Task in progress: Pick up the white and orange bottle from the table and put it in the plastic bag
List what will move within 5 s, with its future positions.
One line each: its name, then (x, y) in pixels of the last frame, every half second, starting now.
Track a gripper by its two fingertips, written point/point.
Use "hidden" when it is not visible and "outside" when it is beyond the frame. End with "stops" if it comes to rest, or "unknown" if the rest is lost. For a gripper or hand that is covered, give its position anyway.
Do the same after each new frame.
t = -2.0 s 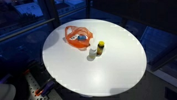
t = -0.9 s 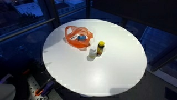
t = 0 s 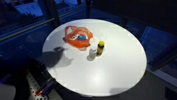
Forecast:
white pill bottle: (93, 53) (93, 53) (93, 53) (93, 53) (93, 53) (93, 53) (93, 53) (93, 53) (93, 53) (93, 52) (94, 46)
gripper: (89, 6)/(80, 5) (95, 16)/(85, 13) (95, 24)/(85, 20) (94, 24)/(84, 20) (96, 30)/(86, 25) (96, 41)/(87, 35) (96, 48)/(88, 41) (98, 50)/(90, 43) (97, 52)/(90, 45) (94, 52)/(91, 48) (95, 44)/(92, 41)

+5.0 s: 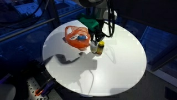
white pill bottle: (94, 46) (89, 34) (82, 29) (76, 28) (76, 30) (77, 31) (80, 30) (83, 30) (85, 31) (87, 31) (87, 31)
orange plastic bag: (79, 38) (78, 37) (78, 37) (79, 38) (79, 38) (79, 38) (79, 37) (80, 37) (81, 38) (82, 38) (83, 39)
white box with black print: (75, 37) (75, 37) (75, 37) (75, 37) (75, 37) (75, 37) (75, 37) (77, 37) (78, 37) (79, 38) (79, 38)
gripper: (95, 44)/(92, 41) (91, 32)/(87, 29) (83, 27)/(79, 24) (77, 26)/(74, 24) (77, 28)/(73, 26) (78, 28)/(75, 26) (81, 27)/(78, 26) (84, 27)/(81, 25) (87, 28)/(85, 27) stops

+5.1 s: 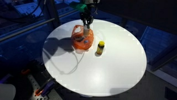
white pill bottle: (86, 30) (84, 31) (83, 34) (82, 38) (82, 41) (83, 43) (85, 41) (86, 41) stops
gripper: (88, 28)/(85, 26) (86, 28)/(83, 26) (85, 33)/(82, 31) (84, 36)/(81, 34) (84, 40)/(81, 37) (85, 41)/(82, 39) (87, 40)/(84, 37) (88, 38)/(85, 36) (90, 39)/(83, 35) (91, 35)/(83, 31) (90, 26)/(81, 22)

